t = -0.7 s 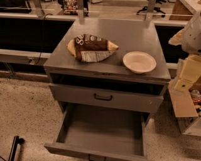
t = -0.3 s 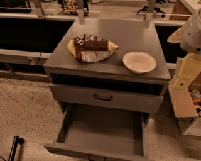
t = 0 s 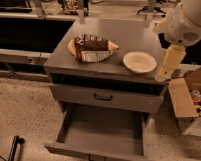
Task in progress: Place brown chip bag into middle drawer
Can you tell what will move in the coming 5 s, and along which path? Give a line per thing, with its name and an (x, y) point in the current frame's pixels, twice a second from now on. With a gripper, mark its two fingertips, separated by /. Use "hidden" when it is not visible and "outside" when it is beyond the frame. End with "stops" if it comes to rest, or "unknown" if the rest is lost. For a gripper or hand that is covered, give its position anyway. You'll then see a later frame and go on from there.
yellow-fingered robot gripper: (160, 79)/(154, 31) (130, 68)/(124, 24) (112, 62)/(107, 23) (103, 58)/(100, 26) (104, 56)/(103, 31) (100, 50)/(100, 34) (97, 44)/(97, 38) (96, 47)/(95, 42) (96, 45)/(96, 40) (97, 47)/(97, 37) (97, 56)/(97, 36)

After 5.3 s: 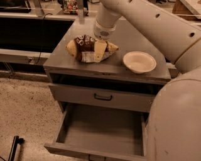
brown chip bag: (91, 49) (90, 50) (88, 50) (87, 50) (84, 55) (86, 67) (84, 75) (84, 90) (92, 110) (100, 125) (104, 132)
yellow-fingered robot gripper: (97, 61)/(98, 36) (96, 54)/(96, 41) (92, 40)/(92, 37) (93, 38)/(92, 34) (93, 43)/(91, 40) (93, 53)/(91, 50) (91, 63)/(89, 60) (92, 80)/(90, 77) (100, 103)/(98, 100) (108, 120)/(106, 117) (112, 129)/(111, 125)

